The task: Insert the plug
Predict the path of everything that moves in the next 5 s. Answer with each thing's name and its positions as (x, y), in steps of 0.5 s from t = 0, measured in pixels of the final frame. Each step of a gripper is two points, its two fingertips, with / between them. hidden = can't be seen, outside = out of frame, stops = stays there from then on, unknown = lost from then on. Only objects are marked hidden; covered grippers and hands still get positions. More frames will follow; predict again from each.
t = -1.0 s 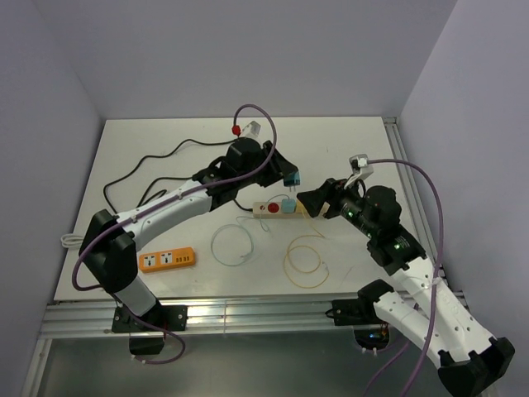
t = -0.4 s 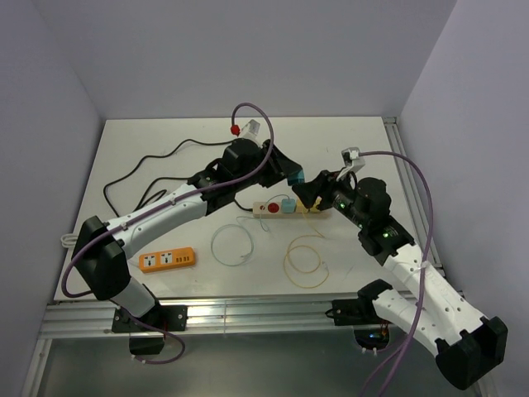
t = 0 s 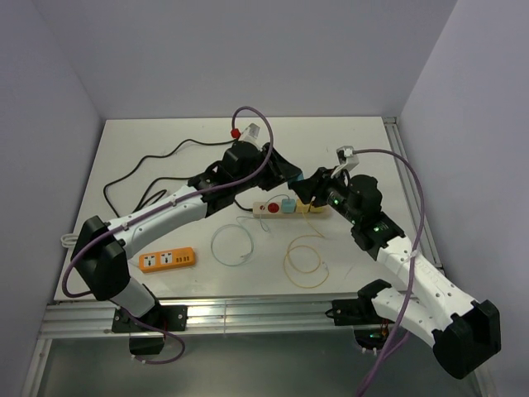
teal plug adapter: (296, 179) (294, 183) (278, 204) (271, 220) (270, 231) (270, 232) (271, 229) (268, 215) (259, 180) (259, 183) (270, 194)
robot's left gripper: (291, 176)/(299, 171) (279, 177)/(299, 171) (250, 177)/(268, 187) (251, 203)/(261, 220) (261, 218)/(262, 234) (266, 224)/(265, 235) (268, 225)/(268, 231) (270, 210)/(272, 216) (256, 174)/(260, 180) (260, 179)/(263, 185) (267, 195)/(268, 202)
robot's right gripper: (292, 182)/(302, 182) (292, 186)/(298, 184) (279, 211)/(282, 206) (273, 226)/(274, 219) (275, 239)/(274, 232) (272, 238)/(271, 231) (272, 236)/(271, 230) (271, 215)/(282, 202) (309, 202)/(328, 198) (318, 207)/(339, 204) (316, 209)/(338, 207)

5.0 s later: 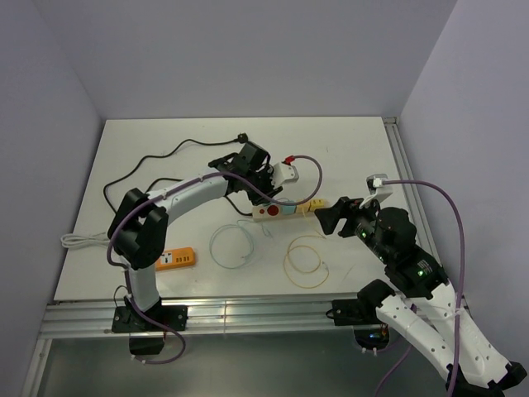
teal plug adapter: (271, 195) (272, 197) (273, 205) stops
robot's left gripper: (267, 195)/(269, 201) (268, 197)/(270, 203) (269, 202)/(271, 209) (271, 203)/(273, 209) (272, 203)/(274, 209) (272, 202)/(273, 208) (275, 203)/(276, 210) (275, 203)/(276, 210) (264, 202)/(268, 214) (257, 192)/(264, 216) (215, 160)/(233, 180)
robot's right gripper: (316, 209)/(338, 207) (316, 210)/(337, 208) (315, 211)/(337, 208) (315, 211)/(337, 209) (315, 212)/(336, 209) (314, 212)/(336, 209) (320, 209)/(341, 207) (328, 206)/(350, 206) (328, 207)/(351, 207) (328, 208)/(351, 207) (322, 208)/(345, 208)

